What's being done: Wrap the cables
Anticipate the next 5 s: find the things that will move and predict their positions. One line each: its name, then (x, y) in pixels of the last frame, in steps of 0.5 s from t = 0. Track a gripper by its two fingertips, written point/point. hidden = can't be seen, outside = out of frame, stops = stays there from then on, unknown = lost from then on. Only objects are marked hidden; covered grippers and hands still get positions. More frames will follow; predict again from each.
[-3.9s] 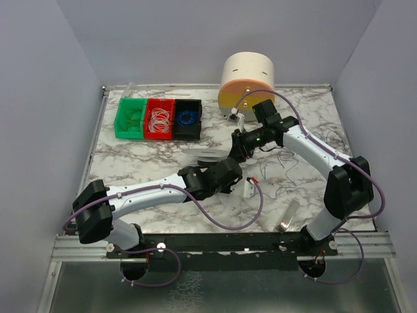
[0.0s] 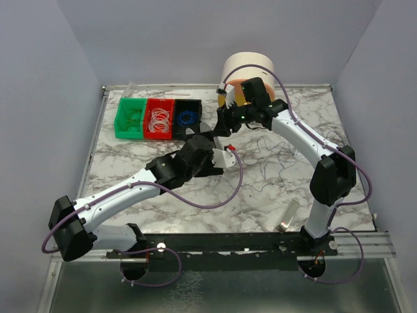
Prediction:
white plastic spool: (208, 146) (213, 148) (215, 148) (216, 144) (216, 141) stops
robot's left gripper: (198, 137)/(205, 161) (191, 144)/(203, 166) (198, 140)/(209, 156) (203, 131)/(212, 142) (206, 131)/(214, 138) (213, 135)/(218, 139) (214, 138)/(219, 141) (217, 140)/(222, 143) (219, 141)/(222, 144) stops
robot's right gripper: (213, 135)/(217, 130) (211, 135)/(214, 132) (216, 131)/(216, 131) (223, 129)/(223, 129) (228, 127)/(228, 127) stops

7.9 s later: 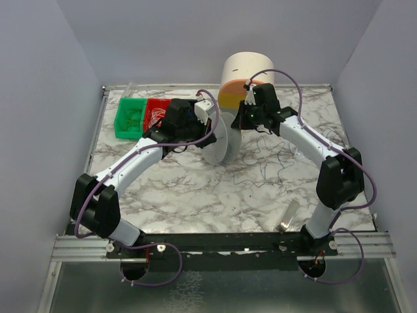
white plastic spool: (221, 138) (222, 138) (221, 138) (222, 137) (225, 135) (228, 133) (229, 132) (226, 131) (227, 130) (228, 128) (216, 132)
thin blue cable: (274, 163) (276, 162) (276, 161) (276, 161) (276, 161) (276, 160) (276, 160) (275, 160) (274, 160) (272, 161) (263, 161)
robot's left gripper: (216, 140)/(216, 140) (219, 145)/(219, 145) (219, 147)/(220, 148) (208, 134)/(222, 150) (209, 119)/(229, 130) (214, 116)/(234, 124) (220, 123)/(231, 128) (218, 126)/(229, 131) (218, 130)/(225, 134) (220, 128)/(220, 128) (205, 124)/(205, 124)
robot's right gripper: (233, 125)/(233, 125) (233, 125)/(233, 125) (231, 127)/(231, 127) (233, 125)/(233, 125) (239, 121)/(239, 121) (240, 121)/(240, 121) (241, 120)/(241, 120) (240, 121)/(240, 121) (237, 122)/(237, 122) (239, 122)/(239, 122) (237, 114)/(243, 112)

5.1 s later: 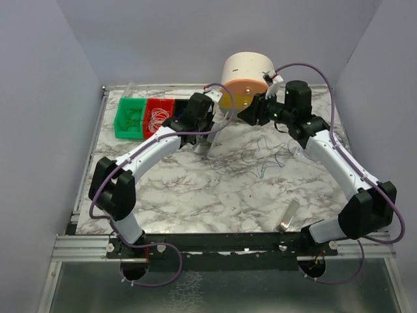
white plastic spool: (212, 133) (220, 143) (217, 135) (214, 112) (207, 113) (210, 118) (209, 128) (208, 136) (209, 130) (204, 121) (195, 107)
thin blue cable: (261, 160) (261, 164) (261, 163) (261, 158) (262, 154) (266, 149) (269, 148) (265, 146) (254, 153) (247, 161) (246, 161)
robot's left gripper: (205, 125)/(205, 125) (215, 133)/(215, 133) (209, 129)/(209, 129) (202, 106)/(202, 106) (195, 104)/(195, 104) (190, 106)/(190, 106) (198, 120)/(198, 120) (197, 131)/(197, 131) (196, 125)/(196, 125) (192, 113)/(192, 113) (182, 103)/(182, 103)
robot's right gripper: (238, 115)/(244, 112) (237, 136)/(242, 127) (237, 159)/(236, 148) (230, 166)/(231, 156) (225, 166)/(227, 158) (244, 134)/(244, 134) (258, 127)/(258, 127) (249, 121)/(249, 121) (215, 135)/(215, 135) (200, 157)/(200, 157) (205, 167)/(205, 167)

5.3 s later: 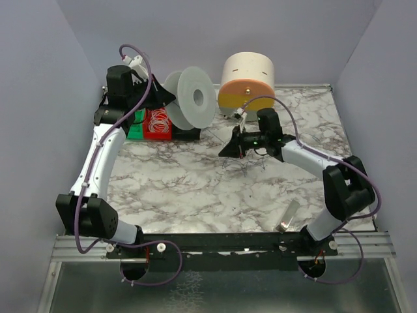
white plastic spool: (190, 98) (197, 115) (200, 128) (192, 115) (167, 83) (154, 66) (151, 65) (124, 56) (97, 45) (126, 57) (173, 76)
thin blue cable: (245, 159) (260, 143) (278, 122) (288, 113) (247, 141) (213, 160) (208, 160) (206, 144) (233, 132) (252, 162) (254, 170)
robot's left gripper: (174, 96)/(174, 96) (181, 109)/(181, 109) (184, 127)/(184, 127) (179, 127)/(179, 127) (139, 83)/(139, 83) (139, 76)/(139, 76) (137, 76)/(137, 76) (122, 70)/(122, 70) (85, 58)/(85, 58) (113, 62)/(113, 62) (161, 78)/(161, 78)
robot's right gripper: (219, 155)/(219, 155) (248, 114)/(248, 114) (278, 93)/(278, 93) (297, 84)/(297, 84) (324, 95)/(325, 95) (253, 141)/(258, 132) (238, 164)/(242, 153) (248, 153)/(248, 153) (334, 128)/(334, 128) (317, 138)/(328, 130) (233, 140)/(237, 121)

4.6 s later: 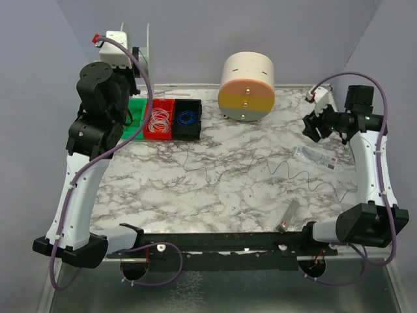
white plastic spool: (135, 60) (182, 80) (195, 84) (203, 85) (210, 84) (212, 88) (214, 87) (211, 102) (212, 121) (217, 117) (216, 116)
thin blue cable: (254, 170) (254, 170) (254, 170) (254, 170) (254, 170) (254, 170) (254, 170) (262, 168) (268, 167) (273, 166) (277, 167)
robot's left gripper: (126, 67)/(126, 67) (168, 81)/(168, 81) (183, 86)/(183, 86) (184, 85)/(184, 85) (190, 83)/(190, 83) (193, 87)/(193, 87) (193, 85)/(193, 85) (190, 98)/(190, 98) (196, 112)/(196, 112) (200, 114)/(200, 114) (196, 118)/(196, 118)
robot's right gripper: (303, 133)/(312, 123) (221, 141)/(224, 123) (204, 140)/(208, 125) (202, 141)/(208, 130) (204, 137)/(207, 129) (200, 141)/(201, 131) (199, 137)/(199, 137) (235, 109)/(235, 109) (233, 105)/(233, 105) (240, 97)/(240, 97) (232, 112)/(232, 112)

